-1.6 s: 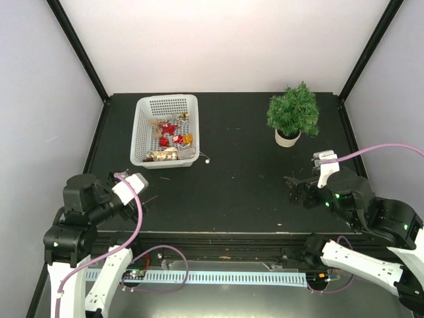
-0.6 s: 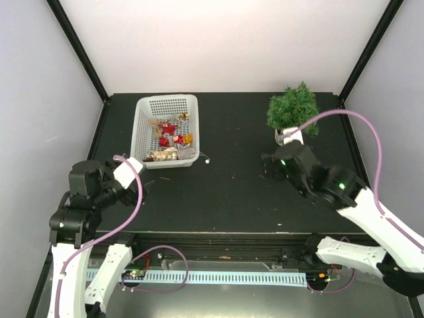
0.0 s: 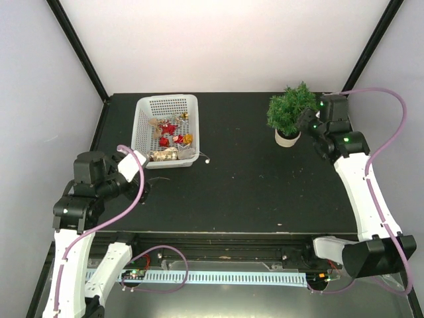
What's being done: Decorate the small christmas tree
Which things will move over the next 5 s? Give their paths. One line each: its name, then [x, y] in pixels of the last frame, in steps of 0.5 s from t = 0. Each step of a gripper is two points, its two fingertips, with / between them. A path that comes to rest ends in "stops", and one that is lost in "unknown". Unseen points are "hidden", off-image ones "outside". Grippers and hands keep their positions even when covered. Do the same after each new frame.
small potted Christmas tree: [291, 115] [291, 115] [291, 115] [291, 115] [289, 117] [281, 123] [248, 147] [226, 169] [216, 184] [219, 187] [222, 187]
right gripper: [301, 113]/[297, 126] [304, 108]/[300, 122] [304, 105]/[300, 119] [300, 107]/[298, 117] [294, 111]/[293, 116] [286, 114]/[285, 119] [261, 138]/[260, 143] [241, 162]/[240, 167] [231, 176]/[231, 182] [231, 175]/[234, 187] [239, 170]/[243, 185]

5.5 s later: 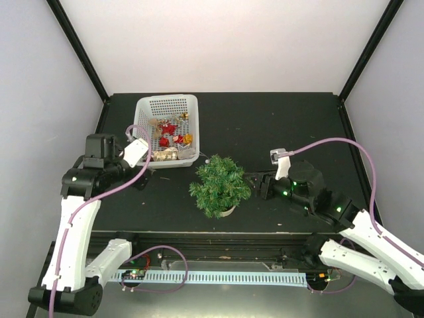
white plastic basket of ornaments: [166, 131] [166, 131] [165, 132] [162, 144] [154, 161] [147, 168] [146, 168] [146, 168] [146, 168] [148, 165] [153, 161]
string lights with clear battery box: [186, 154] [186, 154] [186, 155] [186, 166] [182, 179] [176, 185] stops
left gripper: [156, 170]/[141, 190] [164, 156]/[153, 170] [167, 146]/[159, 156] [161, 172]/[155, 178] [149, 192]/[143, 198] [136, 190]/[128, 197] [127, 167]/[116, 180] [128, 168]/[119, 181] [125, 163]/[118, 174] [125, 148]/[119, 155] [135, 132]/[129, 139]
right gripper: [243, 174]/[246, 188] [249, 169]/[251, 184] [246, 170]/[248, 185] [244, 169]/[247, 183] [244, 163]/[247, 179] [242, 161]/[246, 176] [240, 160]/[244, 175] stops

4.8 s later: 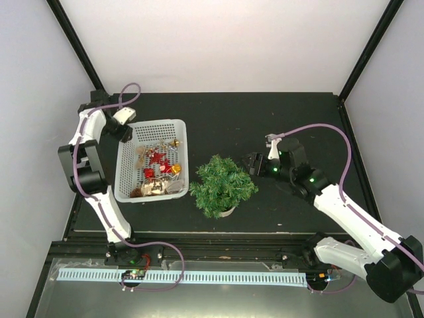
white plastic basket of ornaments: [152, 161] [153, 161] [153, 161] [151, 159] [150, 158] [146, 155] [137, 151] stops
string lights with clear battery box: [174, 186] [174, 186] [174, 186] [172, 185] [170, 184] [166, 181] [153, 177] [152, 181] [153, 179] [154, 176] [154, 166]
left gripper: [132, 136]/[126, 142] [142, 123]/[134, 132] [177, 193]/[169, 199] [174, 194]/[165, 200] [170, 195]/[161, 201] [164, 194]/[154, 201] [148, 192]/[134, 201] [148, 190]/[133, 198] [151, 185]/[133, 196] [152, 179]/[133, 192] [144, 145]/[134, 154]

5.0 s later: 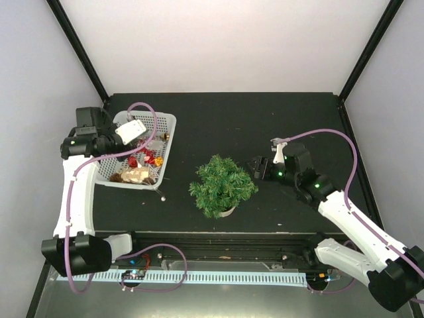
string lights with clear battery box: [154, 166] [151, 165] [156, 172] [162, 179] [166, 185] [167, 186] [167, 186] [167, 186] [167, 186] [168, 185] [166, 181]
left gripper: [143, 143]/[134, 151] [129, 135]/[116, 149] [132, 136]/[116, 159] [135, 137]/[115, 169] [144, 162]/[128, 182] [150, 183]/[132, 196] [147, 178]/[131, 190] [150, 192]/[131, 200] [155, 198]/[139, 205] [158, 196]/[145, 202] [149, 189]/[136, 196]
right gripper: [247, 162]/[250, 176] [245, 142]/[254, 162] [203, 146]/[215, 164] [162, 150]/[175, 166] [171, 142]/[185, 161] [199, 152]/[211, 171] [201, 155]/[213, 174] [202, 158]/[214, 177] [206, 158]/[217, 178] [210, 160]/[221, 179] [211, 160]/[221, 179]

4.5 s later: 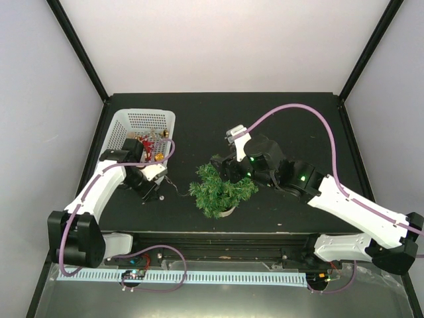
white plastic basket of ornaments: [136, 148] [135, 143] [133, 138] stops
string lights with clear battery box: [168, 185] [166, 181] [164, 177] [164, 177] [164, 176] [164, 174] [164, 172] [163, 168] [161, 160] [165, 150] [169, 143]
left gripper: [158, 196]/[146, 202] [148, 188]/[135, 196] [138, 180]/[125, 190] [142, 185]/[131, 190] [146, 185]/[138, 190] [142, 183]/[136, 188] [137, 180]/[131, 187] [127, 157]/[121, 165] [135, 128]/[130, 134] [147, 107]/[142, 112] [152, 97]/[146, 103]
right gripper: [211, 160]/[221, 179] [211, 160]/[221, 179] [211, 160]/[221, 179] [212, 156]/[222, 176] [213, 156]/[223, 176] [212, 156]/[223, 176] [213, 156]/[223, 175] [215, 155]/[224, 174] [214, 151]/[225, 172] [203, 143]/[216, 163] [172, 146]/[186, 161]

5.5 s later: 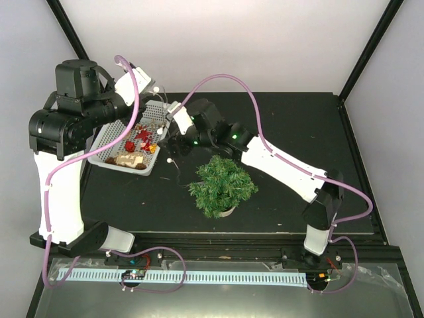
string lights with clear battery box: [170, 142] [176, 139] [188, 136] [193, 133] [204, 128] [202, 121] [197, 128] [197, 120] [196, 121] [195, 119] [195, 117]
left gripper: [152, 96]/[146, 102] [155, 98]/[150, 105] [165, 107]/[160, 114] [174, 126]/[165, 138] [182, 139]/[167, 154] [188, 150]/[170, 163] [194, 146]/[177, 159] [194, 145]/[176, 157] [196, 151]/[178, 161] [198, 149]/[181, 159] [197, 148]/[182, 158]
right gripper: [158, 143]/[171, 156] [176, 133]/[180, 143] [193, 119]/[195, 131] [196, 109]/[197, 119] [202, 91]/[202, 99] [199, 76]/[200, 85] [190, 70]/[192, 79] [191, 68]/[192, 78] [190, 66]/[192, 76] stops

